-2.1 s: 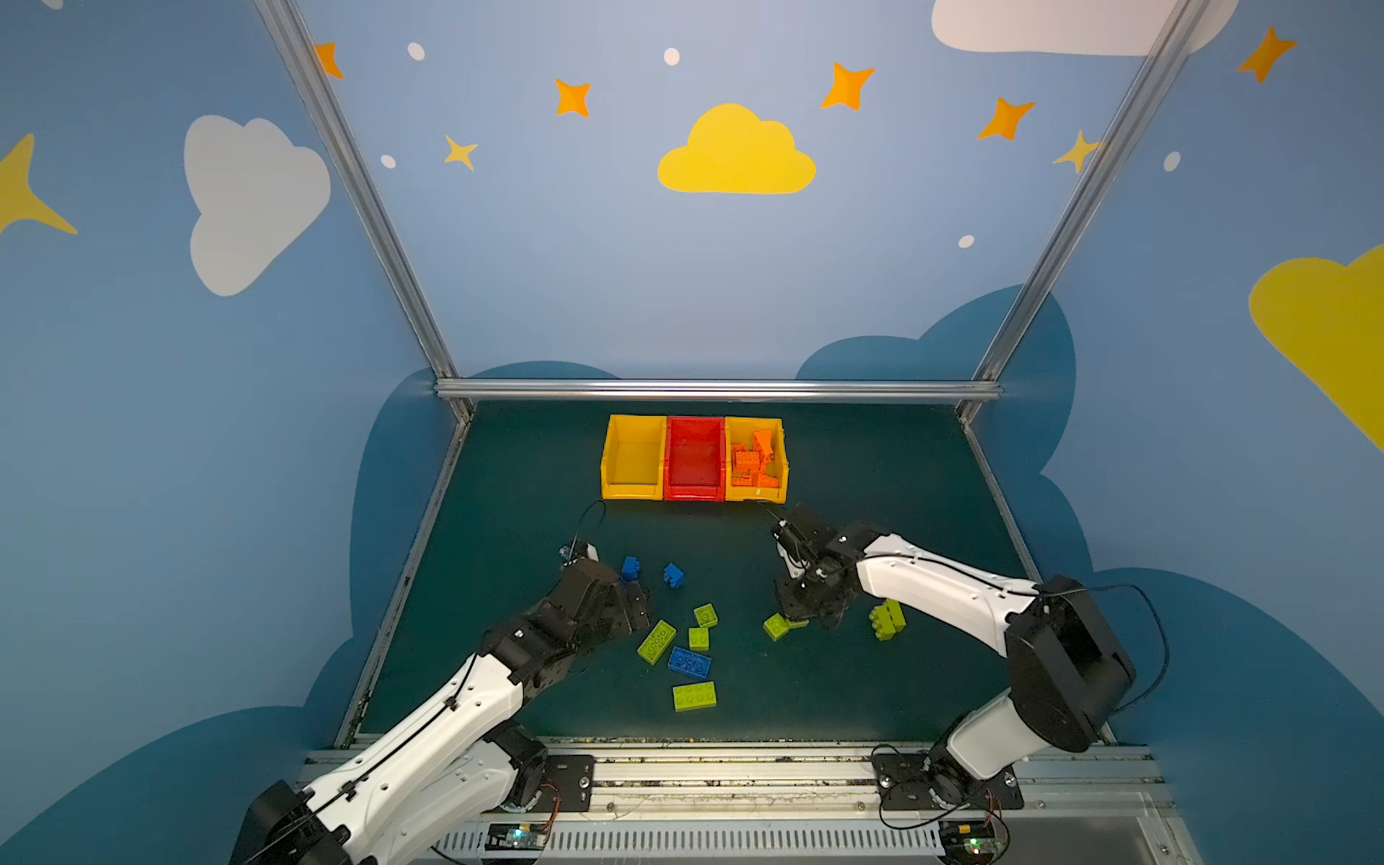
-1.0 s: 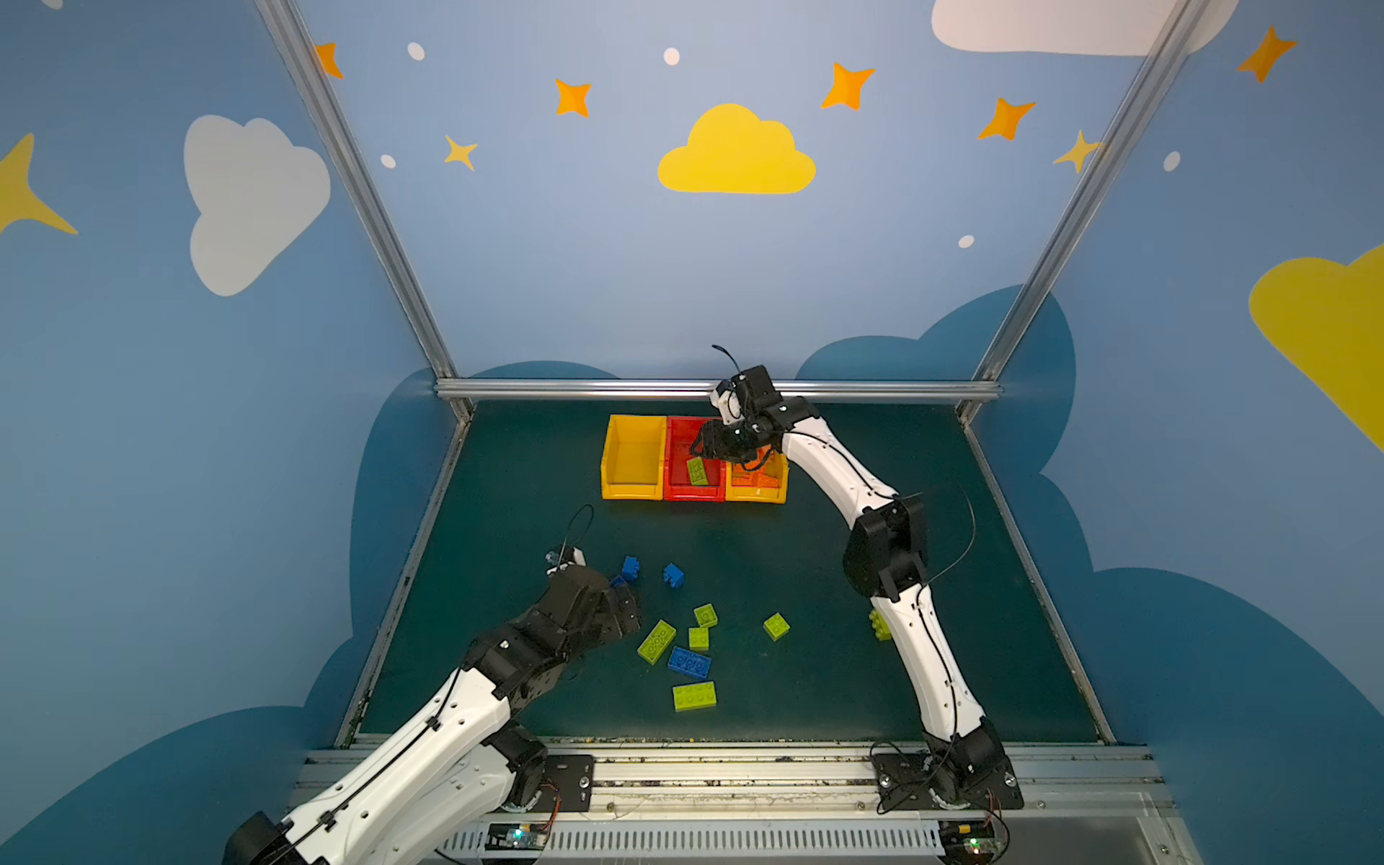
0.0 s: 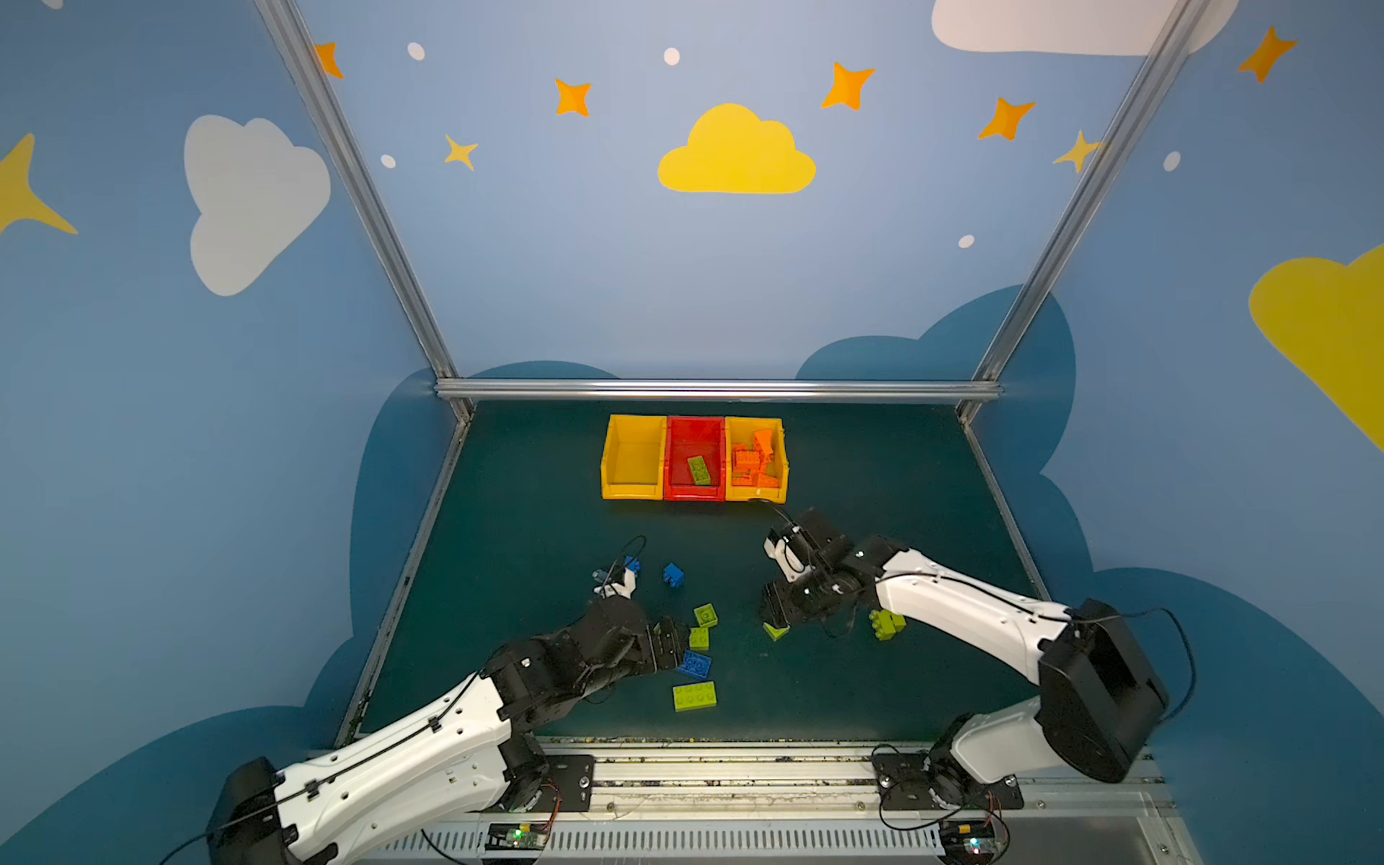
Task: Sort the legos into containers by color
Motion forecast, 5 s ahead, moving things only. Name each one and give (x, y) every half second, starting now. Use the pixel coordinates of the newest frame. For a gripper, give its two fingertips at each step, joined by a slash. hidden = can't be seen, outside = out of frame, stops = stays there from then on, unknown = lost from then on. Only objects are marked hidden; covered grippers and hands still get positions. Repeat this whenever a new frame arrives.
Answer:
small green lego brick: (776, 627) (776, 627) hidden hidden hidden hidden hidden (683, 474) stops
left gripper: (677, 627)/(681, 660) (718, 642)/(716, 675) (710, 634)/(708, 669) (683, 632)/(683, 668) (668, 625)/(666, 662) (659, 622)/(659, 659) (657, 622)/(657, 658) (657, 626)/(658, 662) (663, 631)/(666, 664) (655, 631)/(668, 654) (661, 616)/(677, 633)
right gripper: (765, 599)/(768, 627) (768, 616)/(776, 642) (762, 620)/(770, 642) (753, 619)/(762, 638) (709, 547)/(718, 567) (683, 472)/(690, 490) (679, 466)/(687, 489) (716, 497)/(726, 524) (757, 553)/(768, 583) (783, 578)/(794, 609) (804, 590)/(815, 622)

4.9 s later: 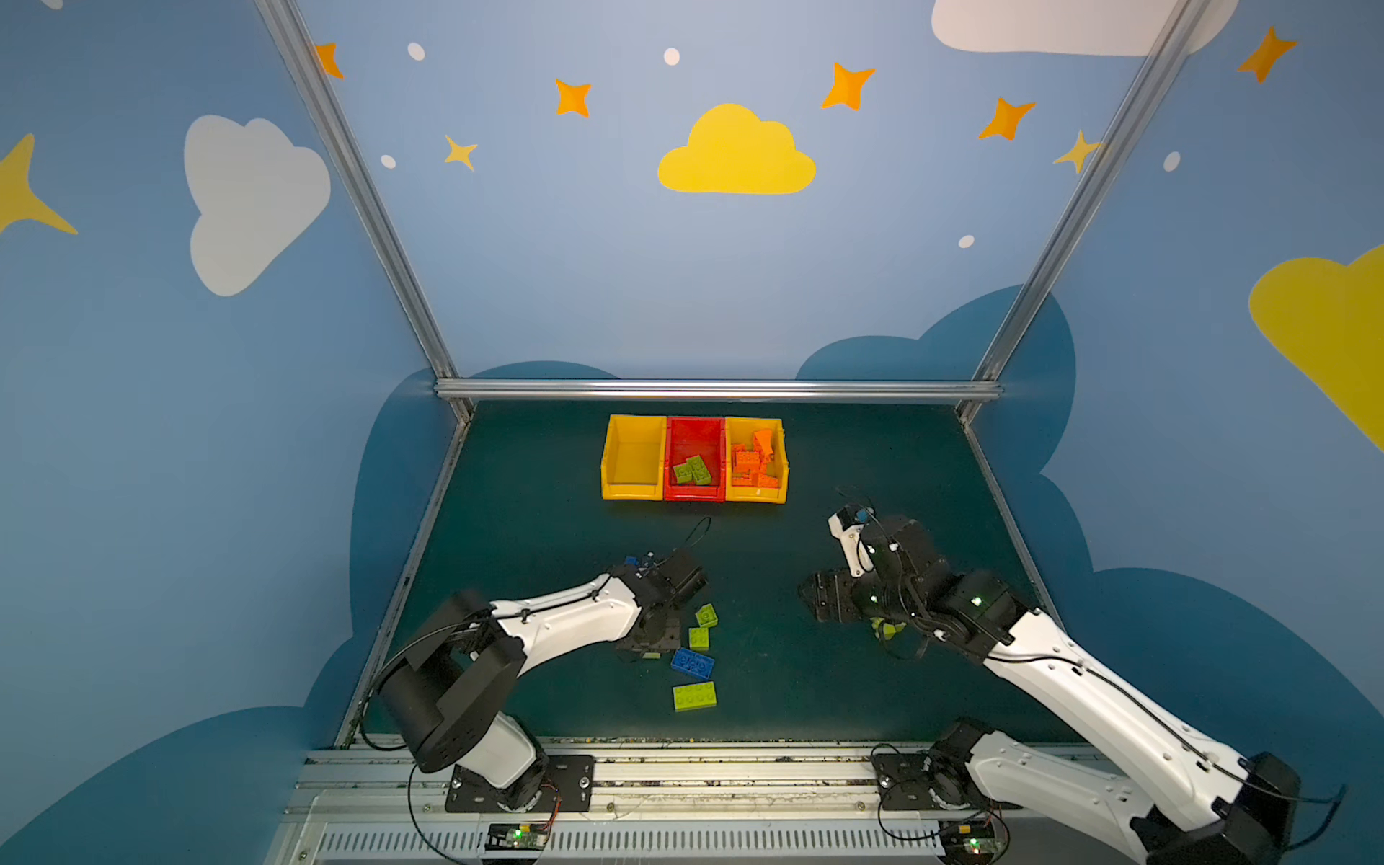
long green lego brick: hidden (690, 521) (703, 456) hidden (709, 461) stops
small green lego brick: (705, 614) (705, 614) (705, 614) (705, 614) (705, 614) hidden hidden hidden hidden hidden (692, 450)
left gripper: (657, 631)/(672, 649) (688, 513)/(703, 528) (696, 448)/(714, 456) (716, 451)/(723, 475) (718, 554)/(720, 583) (714, 600)/(720, 625) (714, 605)/(722, 624) (726, 588)/(733, 605) (707, 495)/(714, 513) (695, 439)/(710, 452) (685, 437)/(710, 442)
right gripper: (802, 586)/(813, 618) (817, 616)/(830, 647) (835, 627)/(845, 660) (830, 627)/(841, 660) (833, 632)/(846, 666) (835, 639)/(846, 673) (835, 644)/(845, 680) (835, 646)/(845, 681) (832, 639)/(842, 674) (823, 625)/(834, 658) (818, 617)/(829, 650)

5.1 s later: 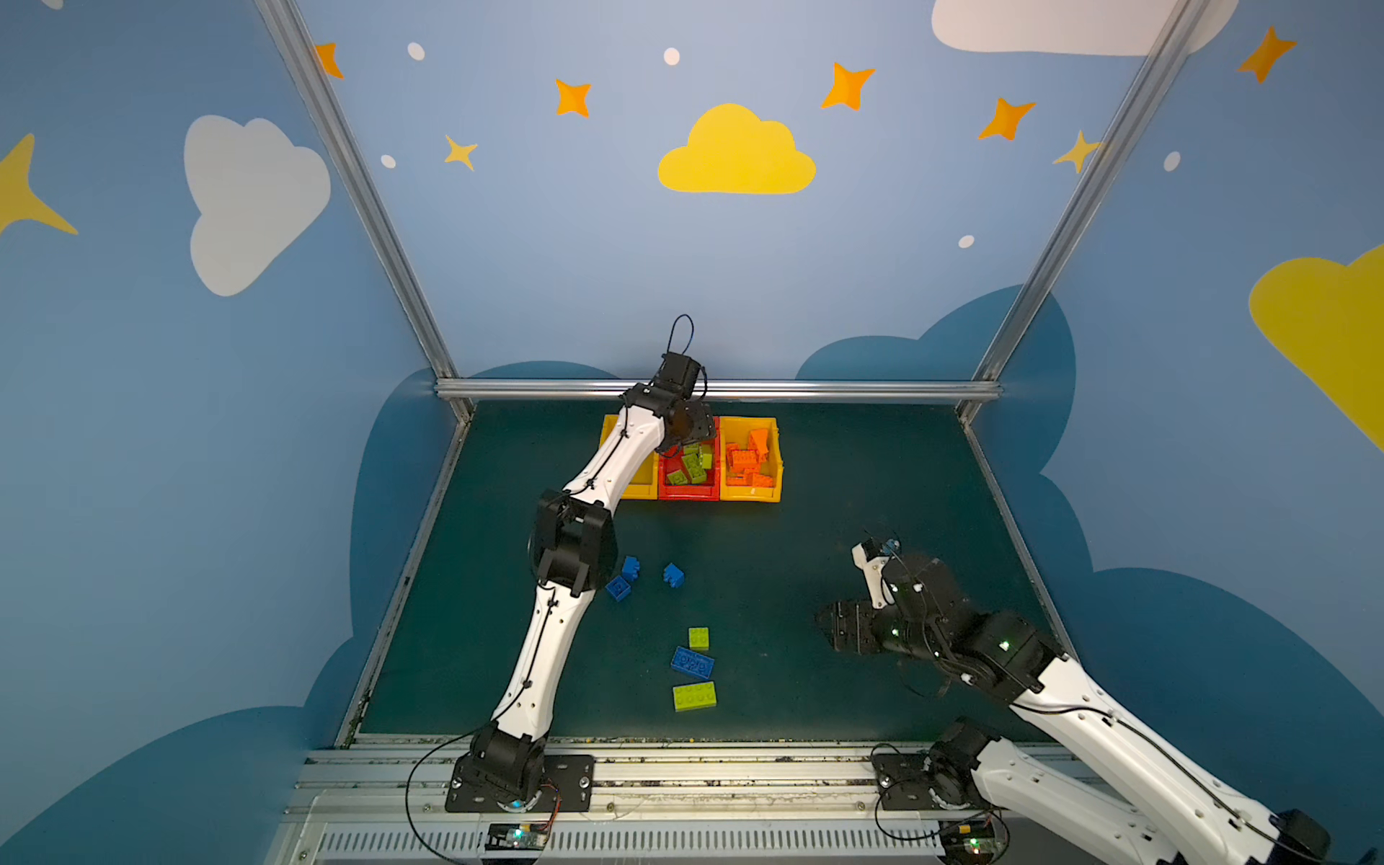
small green lego brick: (699, 638) (699, 638) (699, 638) hidden hidden hidden hidden hidden (679, 458) stops
left gripper: (683, 437)/(709, 441) (724, 476)/(727, 510) (711, 595)/(712, 625) (715, 624)/(720, 651) (714, 629)/(720, 649) (705, 530)/(712, 547) (699, 448)/(714, 458) (700, 449)/(705, 476) (704, 592)/(705, 624) (712, 665)/(708, 696) (727, 676)/(721, 706)
right gripper: (817, 616)/(828, 649) (830, 629)/(845, 664) (838, 651)/(851, 685) (837, 657)/(850, 690) (837, 657)/(850, 690) (839, 653)/(850, 688) (826, 631)/(837, 666) (817, 628)/(830, 662) (819, 634)/(832, 669) (828, 650)/(840, 684) (835, 662)/(848, 694)

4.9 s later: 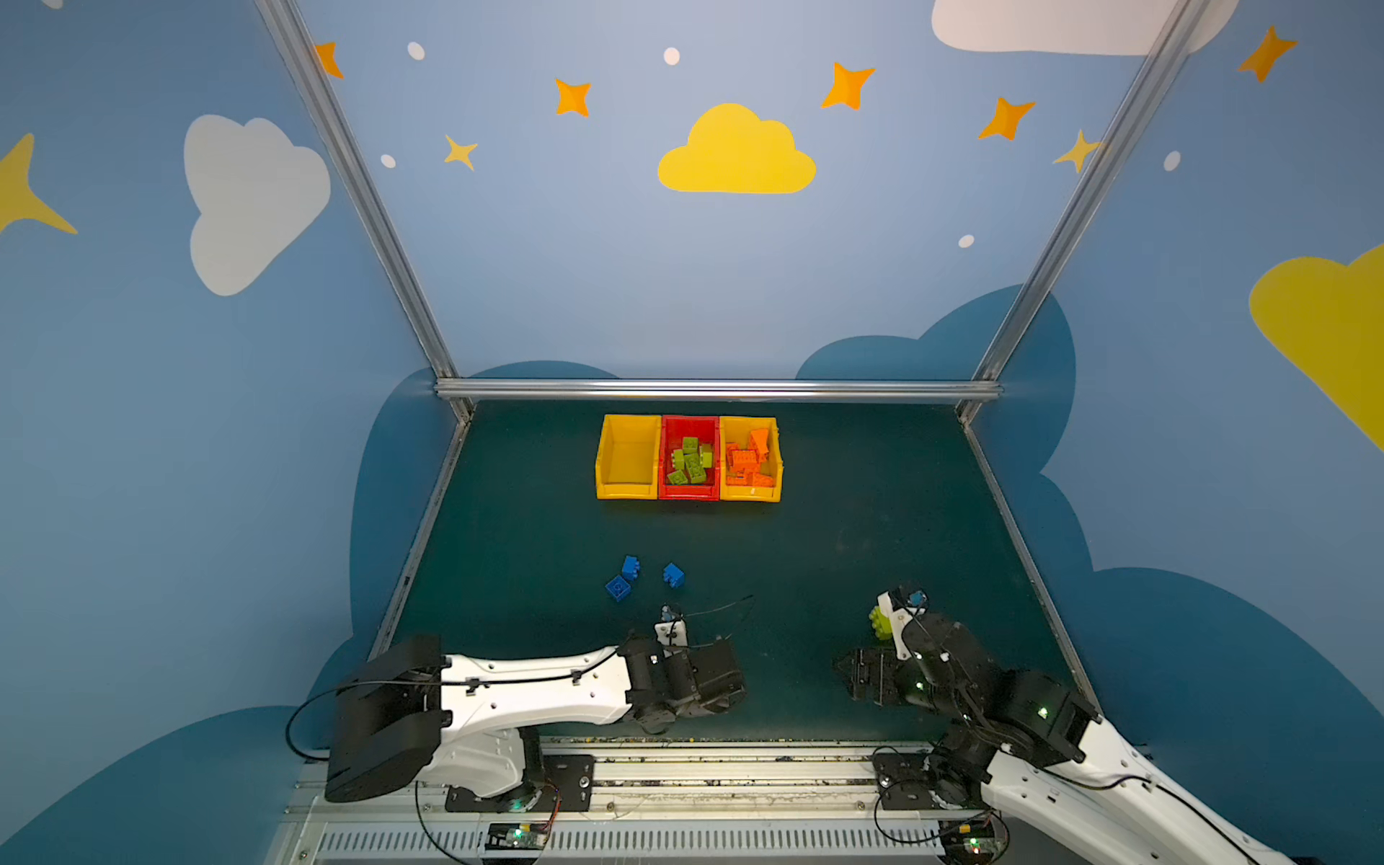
left gripper: (729, 679)/(722, 709) (718, 665)/(714, 692) (707, 652)/(706, 675) (696, 638)/(699, 657) (693, 569)/(702, 580) (689, 499)/(706, 502) (679, 439)/(709, 432) (717, 446)/(729, 470) (714, 559)/(720, 588) (699, 571)/(705, 599) (685, 582)/(689, 610)
right gripper: (835, 662)/(848, 694) (835, 662)/(848, 694) (835, 662)/(848, 694) (835, 662)/(848, 694) (822, 640)/(833, 672) (809, 618)/(819, 649) (800, 597)/(809, 629) (847, 593)/(841, 629) (866, 603)/(855, 637) (854, 600)/(846, 629) (841, 593)/(835, 618)

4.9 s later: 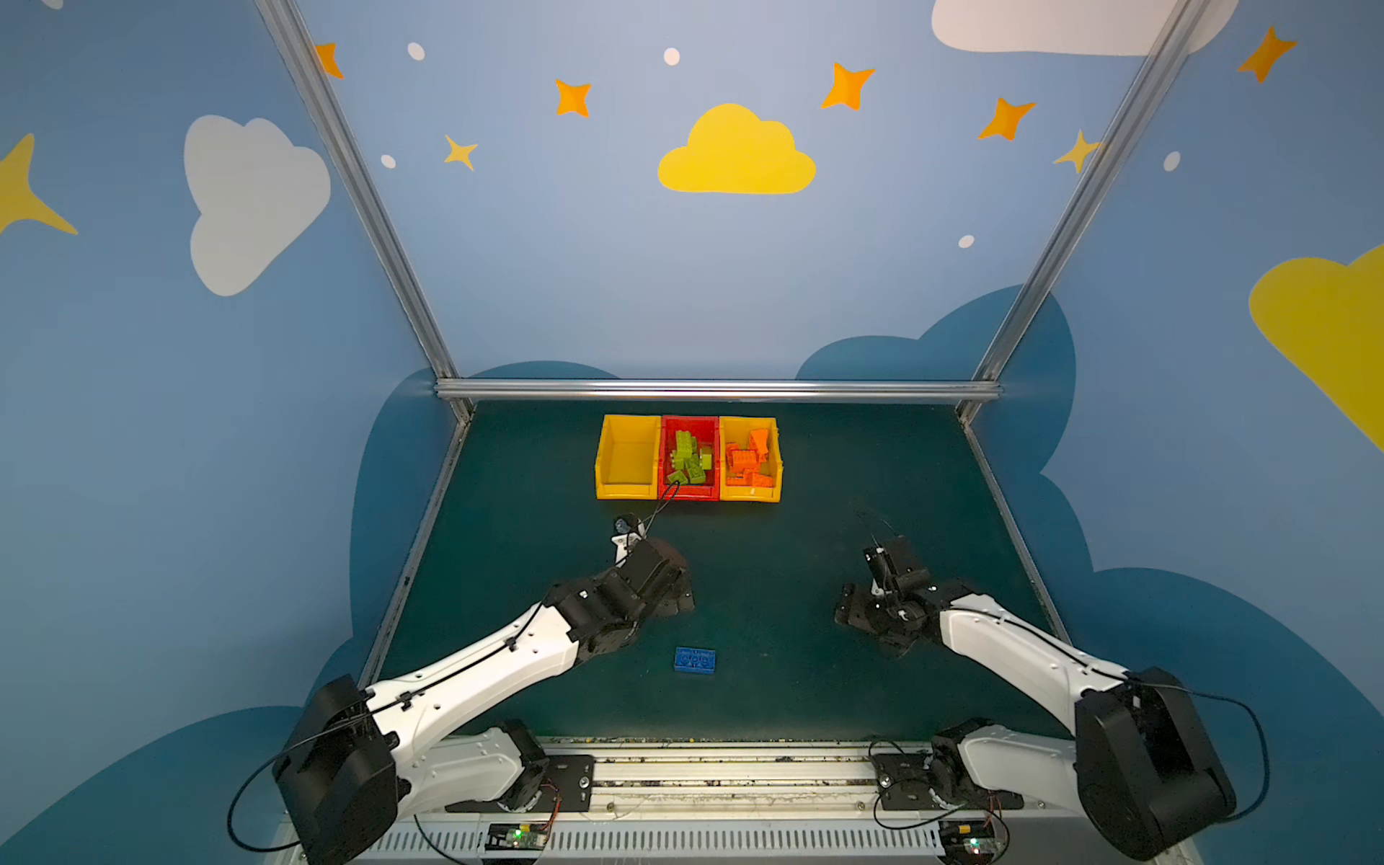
green lego brick: hidden hidden (805, 567) hidden (690, 469) stops
green lego brick: hidden hidden (891, 612) hidden hidden hidden (891, 612) (891, 612) (884, 607) (843, 559) (750, 480)
left gripper: (688, 580)/(692, 608) (674, 589)/(678, 618) (660, 599)/(664, 629) (638, 606)/(643, 638) (620, 608)/(626, 640) (649, 614)/(652, 647) (709, 622)/(707, 658) (765, 629)/(757, 668) (751, 628)/(745, 665) (723, 624)/(722, 660) (662, 613)/(665, 647)
right gripper: (845, 597)/(839, 623) (822, 577)/(821, 600) (798, 558)/(804, 578) (714, 483)/(719, 500) (680, 446)/(686, 467) (762, 490)/(765, 515) (852, 556)/(852, 584) (885, 599)/(882, 625) (878, 594)/(886, 615) (837, 548)/(849, 566) (744, 469)/(755, 485)

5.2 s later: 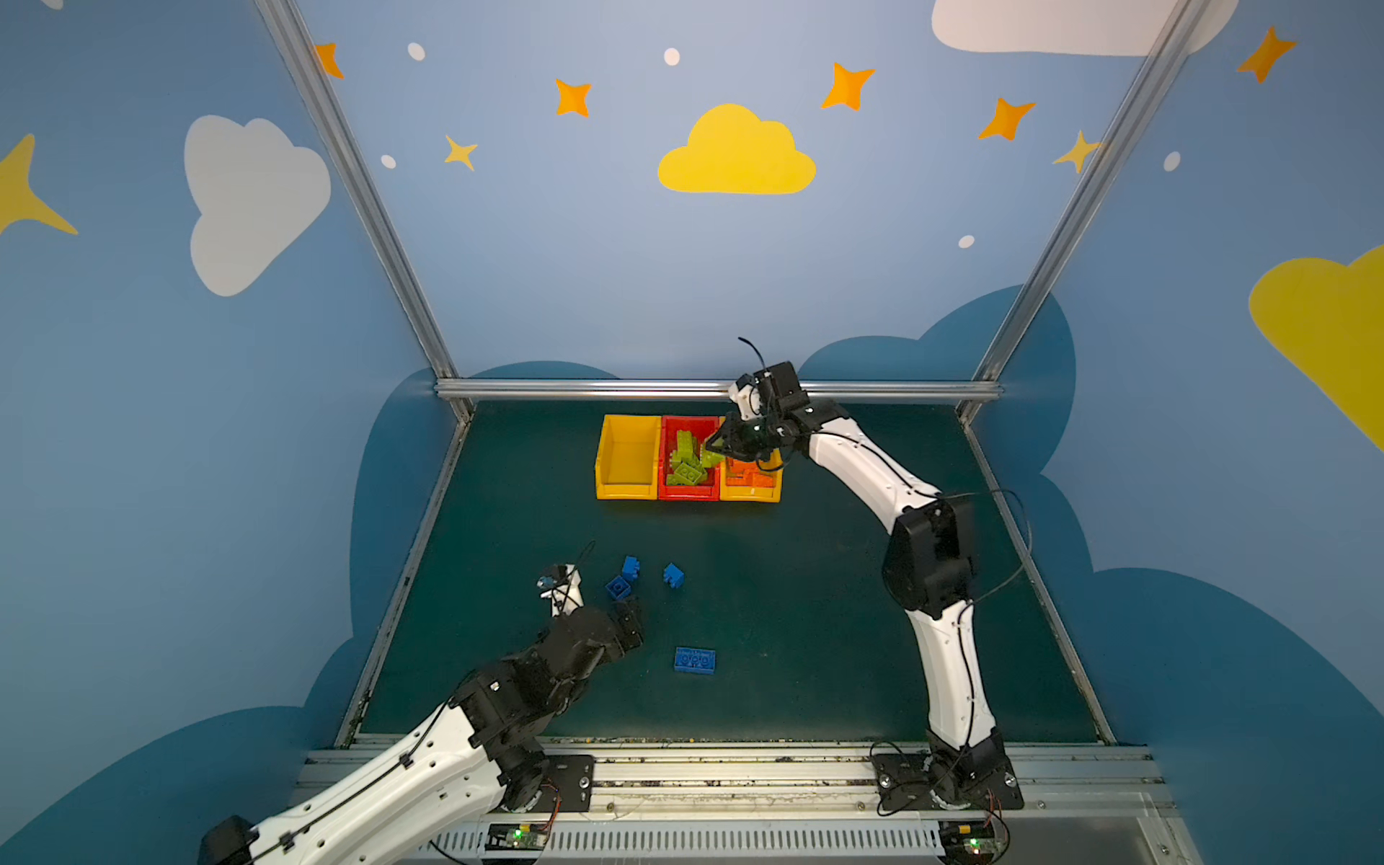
small blue lego brick: (672, 575) (672, 575) (672, 575) (672, 575) hidden hidden hidden hidden hidden (638, 476) hidden
left gripper: (638, 608)/(642, 642) (631, 608)/(638, 642) (638, 605)/(646, 637) (673, 591)/(682, 618) (707, 562)/(722, 577) (683, 562)/(696, 575) (683, 564)/(694, 577) (649, 486)/(660, 498) (627, 448)/(640, 458) (637, 458)/(657, 458) (653, 454)/(660, 478)
right gripper: (707, 441)/(718, 456) (697, 434)/(711, 450) (720, 450)/(738, 470) (785, 550)/(796, 575) (820, 590)/(830, 621) (826, 612)/(839, 644) (828, 614)/(841, 644) (828, 613)/(843, 643) (830, 608)/(843, 638) stops

